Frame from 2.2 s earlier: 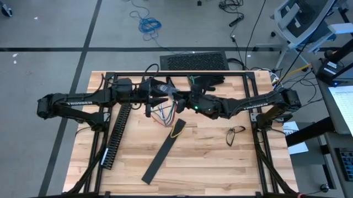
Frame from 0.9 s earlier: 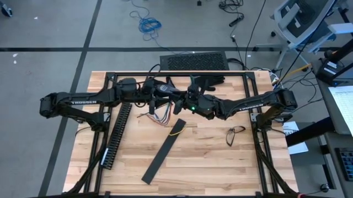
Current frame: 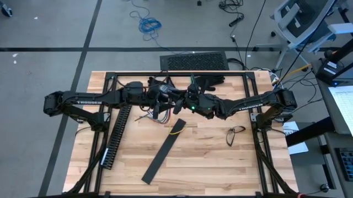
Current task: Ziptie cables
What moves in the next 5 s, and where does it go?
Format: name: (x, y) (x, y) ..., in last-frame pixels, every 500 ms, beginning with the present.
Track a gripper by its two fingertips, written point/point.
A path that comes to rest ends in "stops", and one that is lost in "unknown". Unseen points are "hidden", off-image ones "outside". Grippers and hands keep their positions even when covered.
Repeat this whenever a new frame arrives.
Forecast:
multicolored wire bundle: (165, 113) (165, 114) (164, 113) (164, 113) (163, 115) (164, 117) (168, 124) (174, 131) stops
long black zip tie: (153, 112) (153, 112) (153, 113) (151, 113) (151, 117) (150, 119) (150, 119) (153, 118) stops
robot's left gripper: (174, 100)/(174, 105) (173, 100)/(174, 104) (174, 94)/(174, 97) (173, 99)/(173, 103) (173, 99)/(174, 103) (167, 100)/(167, 105) (149, 91)/(151, 97) (149, 92)/(151, 98) (149, 94)/(151, 100) (150, 97)/(152, 103) (154, 104)/(156, 110)
robot's right gripper: (169, 91)/(169, 90) (169, 90)/(169, 90) (169, 91)/(169, 91) (167, 88)/(168, 88) (168, 86)/(168, 85) (169, 86)/(170, 86) (179, 96)/(180, 96) (183, 114)/(189, 111) (190, 107)/(196, 105) (180, 124)/(185, 121) (185, 124)/(191, 123)

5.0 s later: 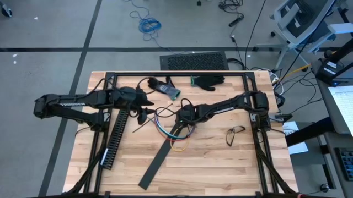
multicolored wire bundle: (174, 131) (174, 131) (174, 131) (174, 131) (175, 131) (175, 132) (176, 132) (178, 134) (191, 142) (201, 148) (201, 148)
flat black plastic strip: (161, 156) (161, 156) (161, 156) (161, 156) (161, 156) (161, 156) (161, 156) (162, 157) (168, 162) (176, 166) (175, 165)
long black zip tie: (153, 118) (153, 118) (153, 118) (153, 118) (153, 118) (153, 118) (153, 118) (156, 119) (171, 124) (181, 130) (181, 130)
black zip tie: (186, 119) (185, 119) (183, 119) (183, 119) (185, 120) (187, 120) (188, 121) (192, 123) (207, 135) (208, 141) (209, 141)
robot's left gripper: (154, 104)/(156, 110) (154, 104)/(156, 110) (155, 101)/(157, 107) (154, 99)/(155, 105) stops
robot's right gripper: (185, 124)/(191, 123) (190, 126)/(191, 125) (183, 120)/(183, 120) (192, 119)/(192, 119) (189, 124)/(189, 124) (206, 139)/(206, 139) (194, 139)/(194, 139) (193, 131)/(193, 131) (213, 151)/(213, 151) (191, 139)/(191, 139) (183, 168)/(183, 168)

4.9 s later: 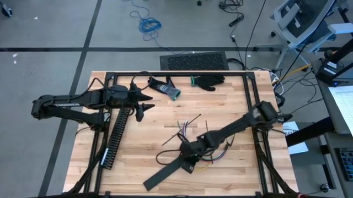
multicolored wire bundle: (201, 148) (201, 147) (191, 124) (185, 122) (185, 122) (185, 122) (185, 122) (185, 122) (185, 122) (185, 122) (185, 119)
flat black plastic strip: (176, 166) (174, 164) (167, 112) (163, 107) stops
long black zip tie: (181, 130) (181, 129) (193, 105) (192, 103) stops
black zip tie: (209, 141) (210, 141) (201, 129) (193, 125) (194, 125) (194, 125) (194, 125) (194, 125) (194, 125) (194, 125) hidden
robot's left gripper: (152, 98)/(154, 104) (151, 99)/(153, 105) (151, 97)/(153, 103) (152, 99)/(154, 105) (166, 113)/(167, 119) (166, 111)/(167, 118) (165, 111)/(166, 117) (163, 112)/(164, 119) (163, 112)/(164, 119) (163, 112)/(164, 119) (168, 109)/(169, 116)
robot's right gripper: (186, 166)/(186, 166) (180, 163)/(180, 163) (167, 123)/(167, 123) (171, 122)/(171, 122) (196, 144)/(197, 141) (192, 145)/(193, 138) (184, 133)/(185, 128) (184, 133)/(183, 128) (185, 134)/(184, 129) (187, 135)/(187, 135) (180, 132)/(180, 132)

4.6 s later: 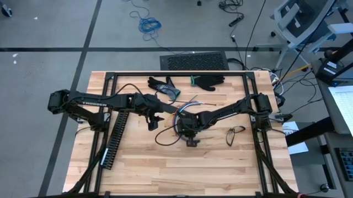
multicolored wire bundle: (185, 122) (185, 118) (186, 114) stops
robot's left gripper: (163, 112)/(164, 119) (169, 108)/(170, 114) (175, 103)/(175, 109) (182, 119)/(183, 123) (185, 116)/(185, 120) (184, 111)/(185, 119) (184, 112)/(186, 120) (184, 112)/(186, 120) (183, 110)/(184, 119) (182, 110)/(184, 118) (184, 111)/(185, 115)
robot's right gripper: (187, 135)/(187, 135) (177, 131)/(177, 131) (195, 121)/(195, 121) (191, 119)/(191, 119) (190, 118)/(190, 118) (188, 119)/(188, 119) (187, 119)/(187, 119) (187, 117)/(187, 117) stops

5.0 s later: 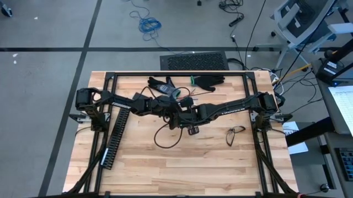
robot's left gripper: (184, 111)/(185, 115) (184, 116)/(184, 116) (179, 122)/(179, 122) (179, 121)/(179, 121) (183, 116)/(183, 116) stops

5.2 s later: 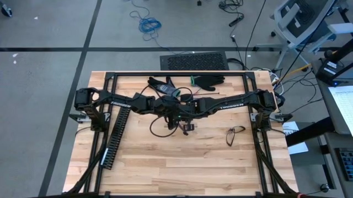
robot's left gripper: (181, 116)/(181, 116) (183, 116)/(183, 116) (182, 117)/(182, 118) (179, 115)/(180, 118) (181, 111)/(182, 114) (180, 106)/(181, 109) (183, 105)/(184, 108) (180, 111)/(181, 114) (182, 115)/(183, 117) (179, 115)/(180, 118) (181, 110)/(181, 113)
robot's right gripper: (182, 112)/(182, 110) (182, 113)/(182, 112) (183, 113)/(183, 113) (183, 111)/(183, 111) (181, 111)/(181, 111) (190, 114)/(190, 114) (188, 114)/(188, 114) (185, 113)/(185, 113) (184, 113)/(184, 113) (185, 110)/(185, 110) (183, 110)/(183, 110)

